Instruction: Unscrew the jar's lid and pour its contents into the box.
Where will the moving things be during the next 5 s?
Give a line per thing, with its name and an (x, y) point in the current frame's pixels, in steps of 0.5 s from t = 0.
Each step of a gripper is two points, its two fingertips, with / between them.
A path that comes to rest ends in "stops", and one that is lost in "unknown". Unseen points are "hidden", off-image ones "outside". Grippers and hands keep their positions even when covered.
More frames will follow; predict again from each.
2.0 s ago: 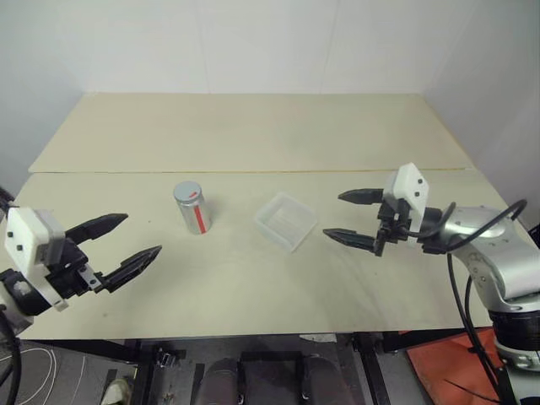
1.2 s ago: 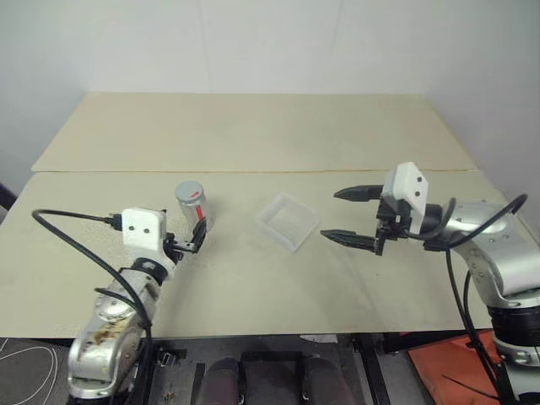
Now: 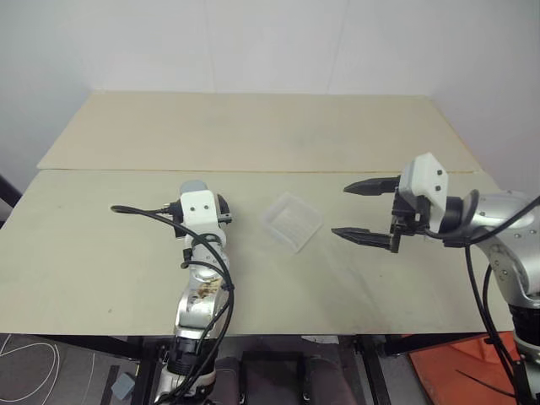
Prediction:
silver jar with red stripe: (200, 210) (202, 209) (212, 216) (209, 222) (203, 225) (204, 224) (205, 224) (205, 220) (214, 209) (232, 203) (238, 207)
gray lid with red mark: (194, 190) (197, 189) (206, 193) (204, 202) (199, 206) (199, 206) (201, 206) (200, 201) (208, 185) (227, 175) (233, 181)
left gripper: (182, 193)/(219, 194) (187, 195)/(214, 197) (200, 198)/(226, 206) (198, 204)/(222, 218) (191, 207)/(221, 226) (189, 206)/(222, 219) (193, 206)/(227, 214) (200, 199)/(225, 208) (222, 186)/(236, 202) (251, 182)/(256, 204) (258, 187)/(262, 210)
right gripper: (343, 190)/(331, 230) (343, 188)/(332, 230) (338, 189)/(326, 231) (335, 189)/(323, 230) (334, 190)/(321, 232) (334, 191)/(321, 233) (334, 190)/(321, 233) (330, 182)/(316, 226) (293, 161)/(277, 204) (243, 152)/(226, 192) (232, 162)/(215, 199)

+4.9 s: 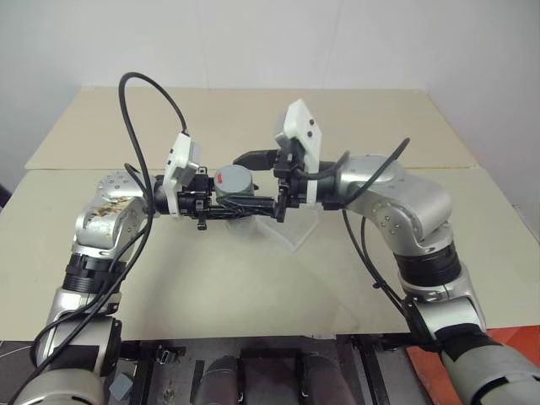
silver jar with red stripe: (238, 207) (237, 207) (236, 208) (236, 230) (225, 223) (221, 214) (224, 212) (220, 210) (217, 211) (224, 209) (225, 207)
gray lid with red mark: (233, 181) (233, 181) (232, 181) (231, 204) (219, 196) (216, 186) (219, 183) (214, 182) (211, 183) (219, 181) (220, 179)
left gripper: (258, 186)/(262, 210) (258, 187)/(262, 210) (256, 187)/(260, 210) (257, 213)/(257, 241) (249, 204)/(248, 232) (247, 193)/(247, 217) (250, 191)/(250, 215) (244, 189)/(246, 212) (242, 192)/(242, 216) (249, 189)/(249, 213) (250, 187)/(251, 210)
right gripper: (233, 162)/(216, 200) (229, 163)/(213, 197) (224, 164)/(212, 194) (211, 188)/(224, 225) (231, 179)/(239, 221) (234, 161)/(224, 206) (214, 158)/(196, 199) (224, 158)/(209, 199) (257, 146)/(240, 180) (237, 151)/(221, 194) (217, 156)/(199, 196)

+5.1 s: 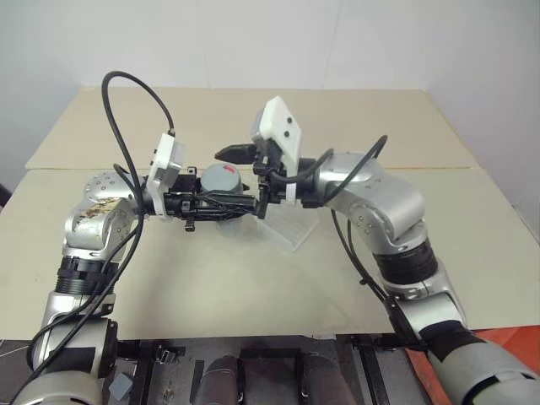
silver jar with red stripe: (225, 207) (222, 206) (220, 206) (221, 207) (222, 208) (222, 208) (222, 208) (221, 208) (218, 197) (231, 177) (271, 153)
gray lid with red mark: (220, 179) (216, 177) (214, 178) (216, 180) (217, 180) (217, 180) (220, 172) (253, 151) (350, 212) (351, 224) (356, 228)
left gripper: (250, 187)/(251, 210) (245, 186)/(247, 209) (242, 186)/(244, 210) (245, 189)/(245, 212) (245, 188)/(246, 212) (246, 188)/(246, 212) (245, 190)/(246, 213) (243, 192)/(244, 215) (236, 179)/(242, 200) (245, 158)/(248, 180) (295, 154)/(285, 154)
right gripper: (214, 156)/(195, 196) (232, 152)/(215, 190) (254, 144)/(235, 179) (252, 147)/(235, 183) (229, 155)/(213, 194) (215, 159)/(199, 197) (216, 154)/(204, 184) (250, 135)/(236, 160) (344, 205)/(335, 211) (350, 194)/(329, 210) (330, 197)/(312, 221)

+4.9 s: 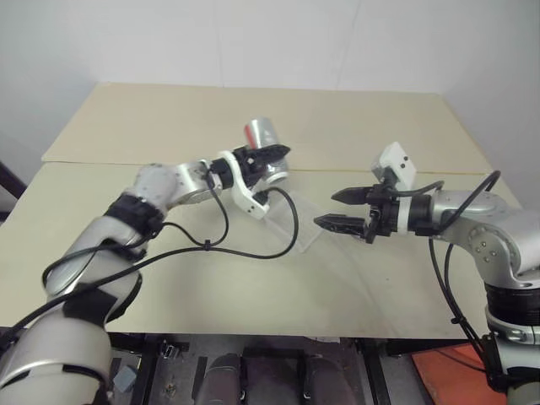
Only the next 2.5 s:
silver jar with red stripe: (266, 150) (291, 166) (257, 138) (240, 163) (222, 188) (214, 199)
small brown pellet: hidden hidden (285, 198) (288, 210) (291, 221) (292, 226)
left gripper: (291, 149)/(281, 152) (313, 173)/(303, 165) (280, 126)/(277, 138) (250, 148)/(257, 158) (219, 171)/(237, 178) (202, 181)/(233, 192)

